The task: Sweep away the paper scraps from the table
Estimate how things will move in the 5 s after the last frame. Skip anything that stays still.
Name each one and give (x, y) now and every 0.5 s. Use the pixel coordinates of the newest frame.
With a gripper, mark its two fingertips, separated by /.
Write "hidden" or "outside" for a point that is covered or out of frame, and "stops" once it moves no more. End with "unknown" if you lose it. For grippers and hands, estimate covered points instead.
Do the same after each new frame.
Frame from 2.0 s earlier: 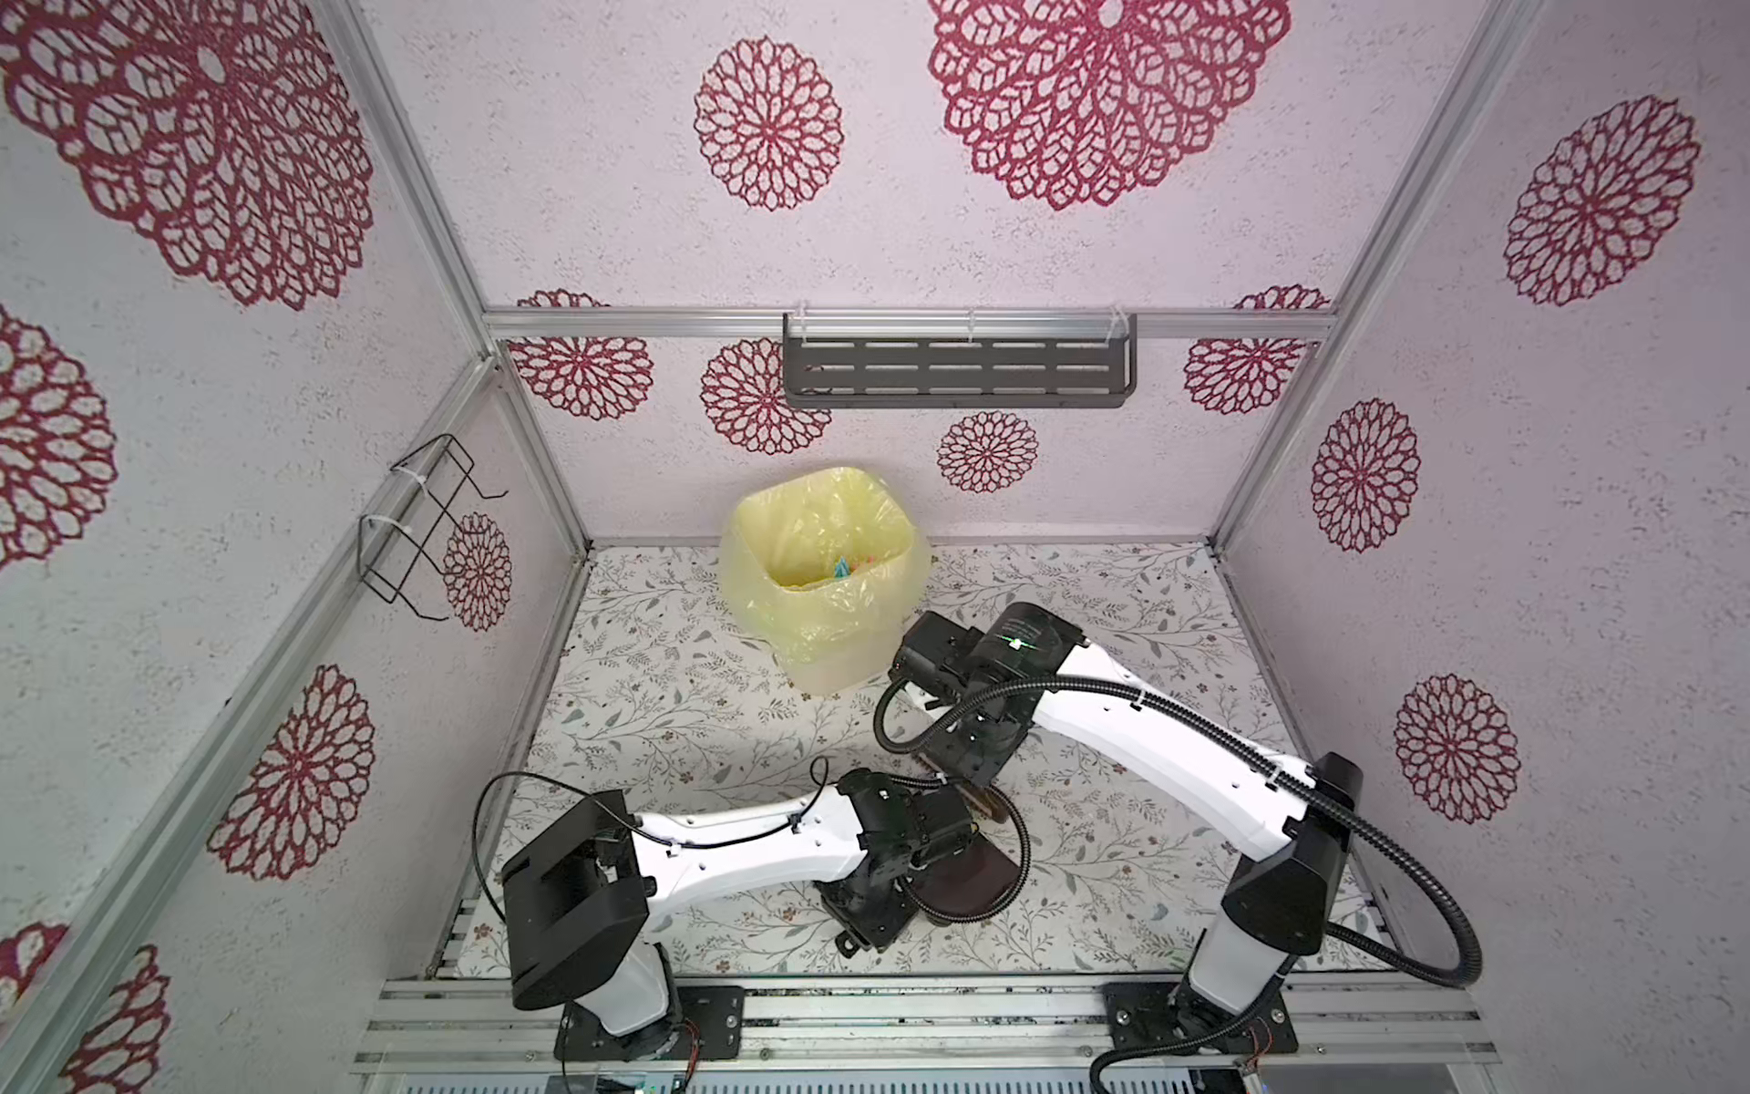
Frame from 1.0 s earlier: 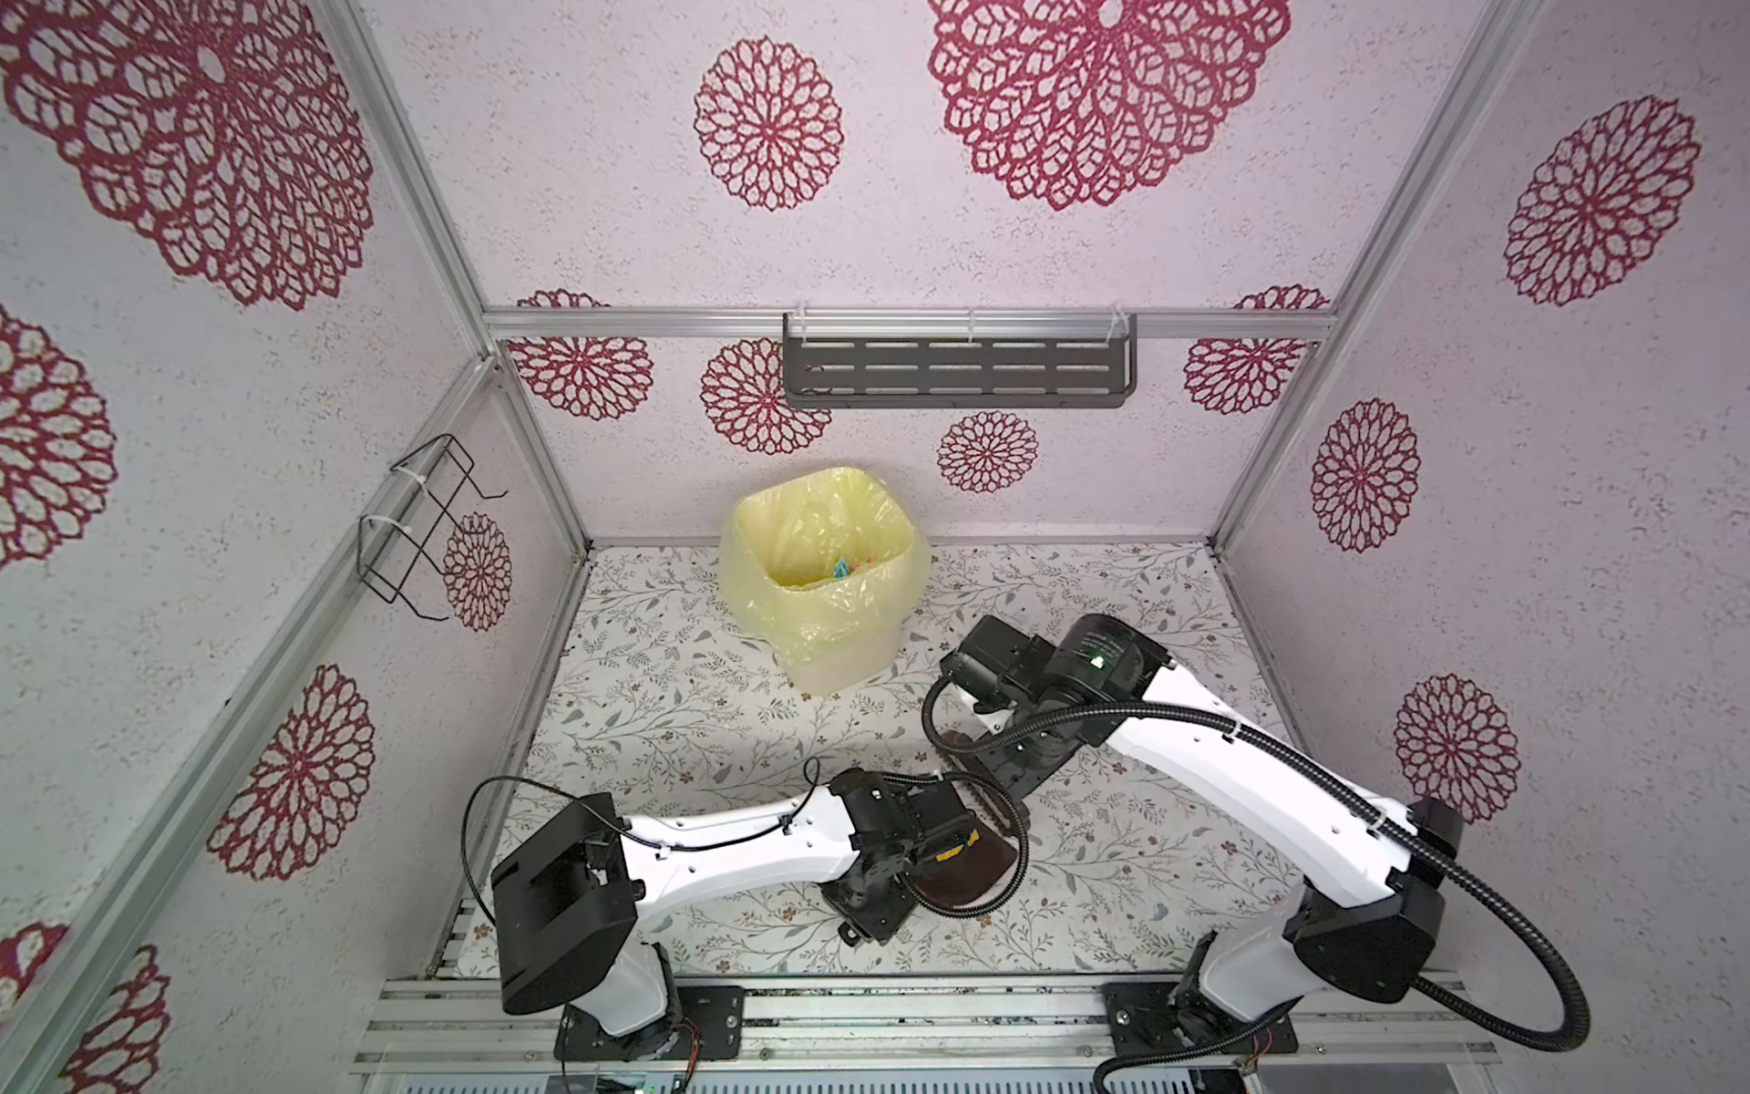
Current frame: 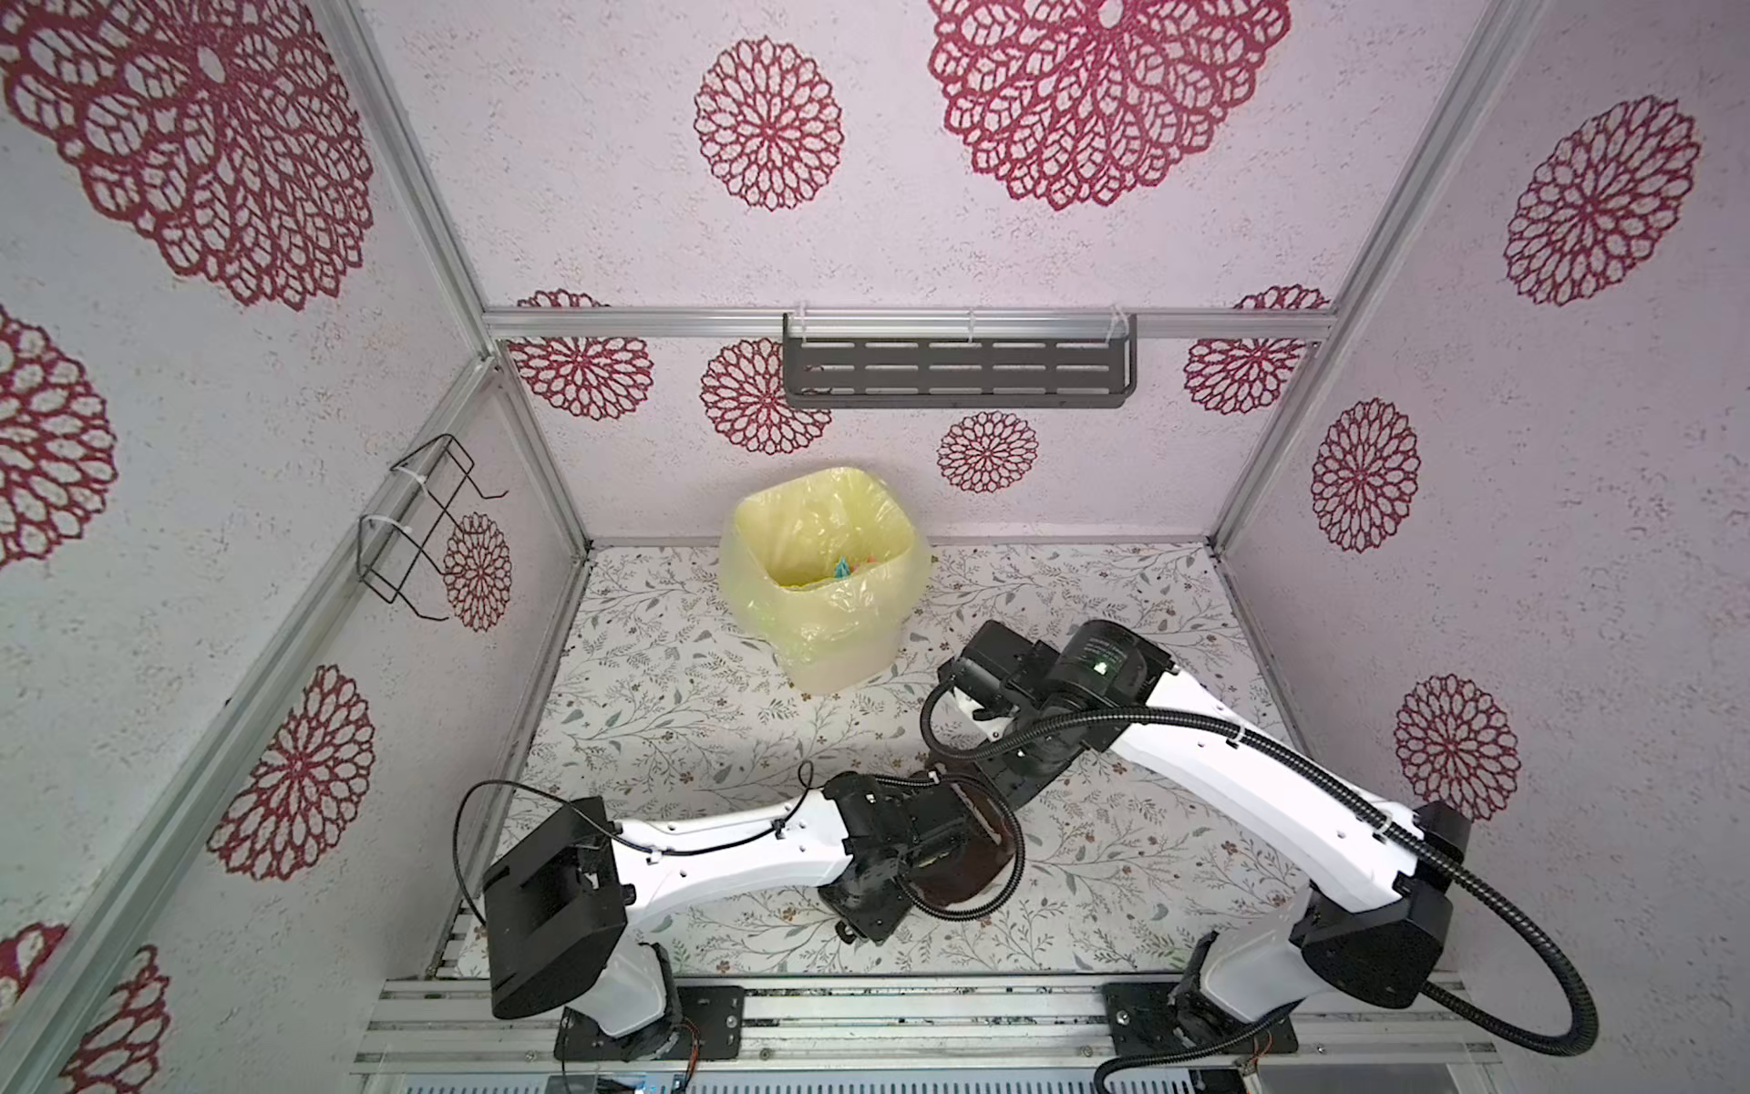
brown dustpan: (941, 862) (935, 834) (892, 779) (803, 665) (756, 579) (744, 543) (762, 533) (773, 528) (781, 505) (790, 489) (790, 470)
brown hand brush: (982, 796) (1061, 752) (1054, 759) (1049, 759) (1046, 758) (1041, 765) (1037, 775) (1034, 784) (1034, 794) (1039, 793) (1054, 779)
yellow paper scrap: hidden hidden (894, 760) (814, 660) (763, 579) (745, 544) (756, 529) (773, 530) (815, 550) hidden hidden
pale purple paper scrap: hidden (908, 779) (858, 727) (764, 624) hidden hidden hidden hidden (820, 520) hidden hidden
robot's left gripper: (855, 909)/(872, 925) (854, 897)/(871, 913) (814, 863)/(834, 879) (742, 753)/(767, 762) (708, 686)/(733, 691) (681, 634)/(705, 640) (692, 598)/(714, 606) (692, 578)/(711, 591) (695, 550)/(709, 568) (709, 526)/(717, 546) (712, 512)/(717, 533)
robot's right gripper: (999, 778)/(1010, 769) (1092, 758)/(1106, 755) (1098, 774)/(1112, 773) (1094, 769)/(1107, 769) (1096, 771)/(1108, 771) (1092, 776)/(1104, 775) (1092, 783)/(1104, 783) (1085, 792)/(1097, 793) (1087, 798)/(1099, 798) (1090, 804)/(1102, 804) (1100, 809)/(1112, 809)

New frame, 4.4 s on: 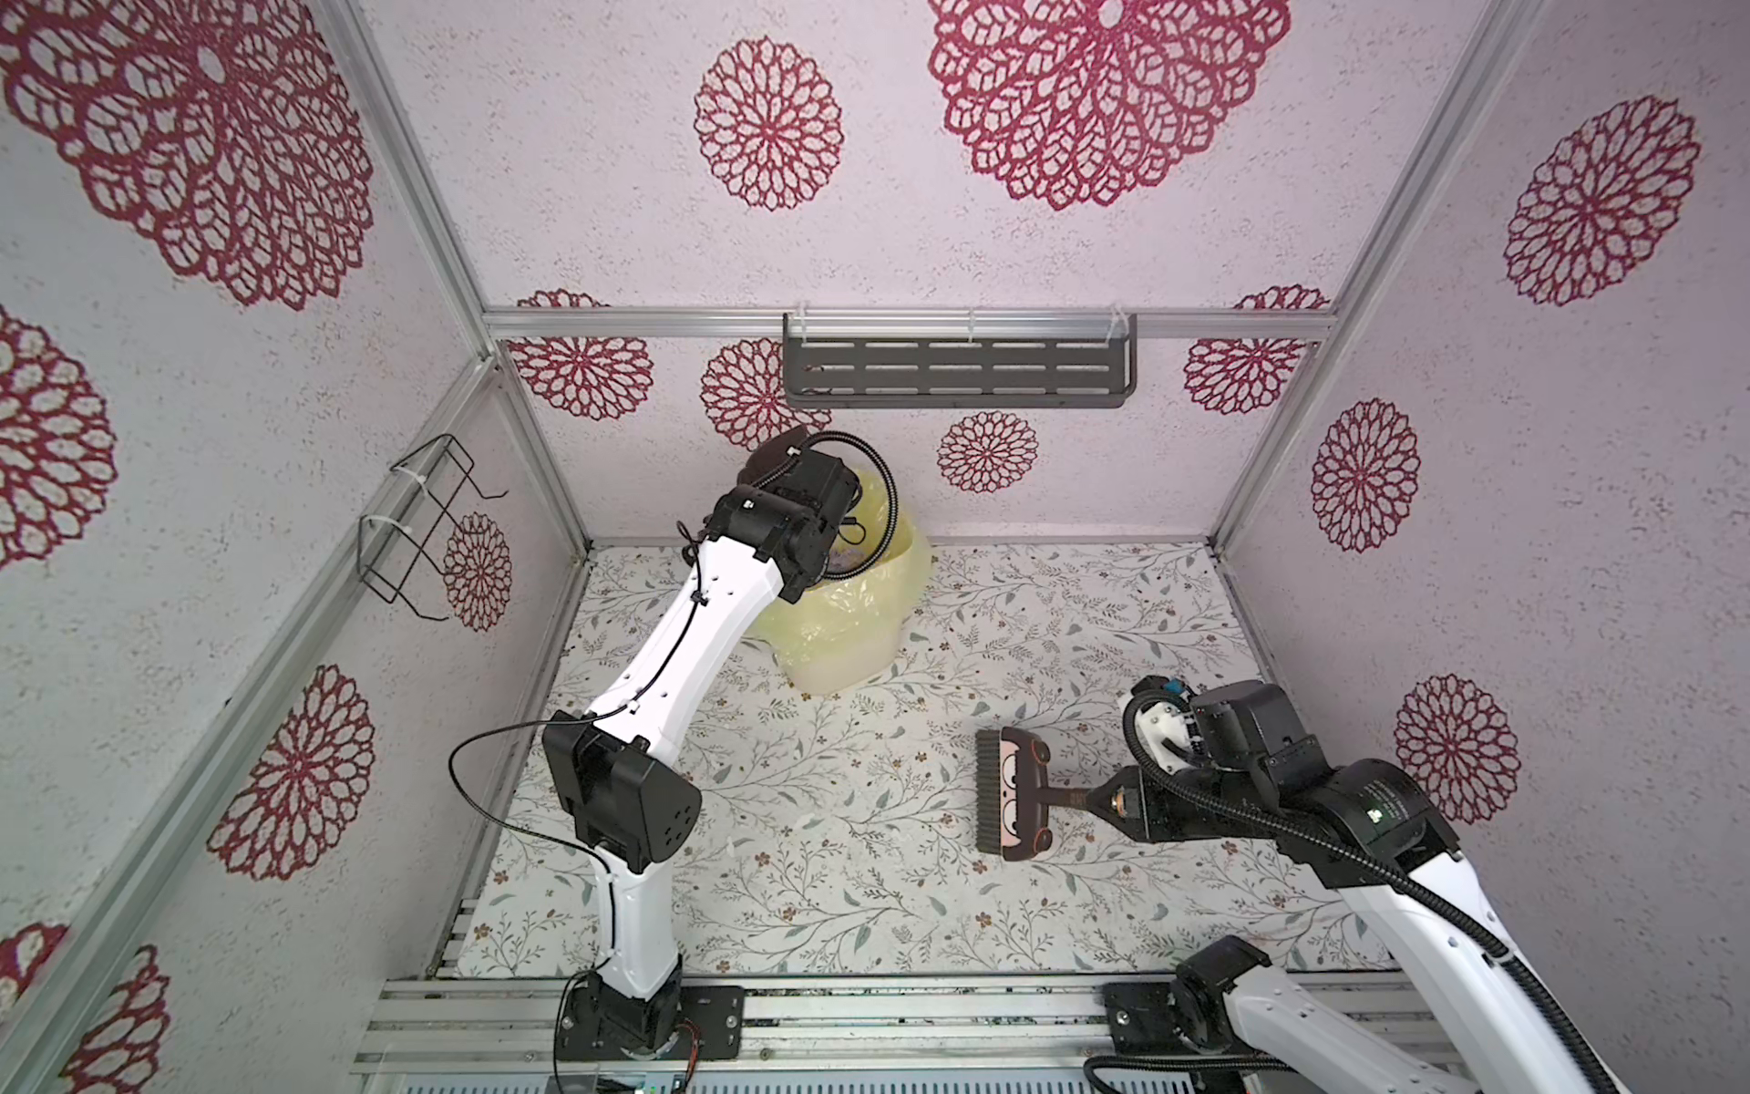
brown dustpan: (790, 492) (790, 474) (790, 456) (786, 543) (770, 653) (752, 686) (749, 725) (736, 758) (741, 774) stops
brown hand brush: (1036, 796) (1051, 782) (1066, 769) (1098, 730) (1132, 706) (1137, 710) (1135, 733) (1127, 758) stops
robot's left gripper: (703, 535)/(712, 554) (715, 515)/(720, 536) (688, 509)/(703, 527) (737, 687)/(760, 698) (734, 779)/(758, 783) (734, 806)/(757, 807) (735, 835)/(757, 834) (736, 856)/(757, 851) (739, 853)/(761, 847) (707, 823)/(772, 805) (646, 717)/(723, 710)
robot's right gripper: (1089, 800)/(1101, 800) (1098, 809)/(1110, 809) (1112, 803)/(1125, 803) (1142, 753)/(1156, 754) (1164, 731)/(1177, 736) (1177, 744)/(1183, 752) (1181, 770)/(1185, 780) (1184, 771)/(1215, 830) (1158, 749)/(1203, 800) (1139, 716)/(1201, 750) (1096, 690)/(1164, 696)

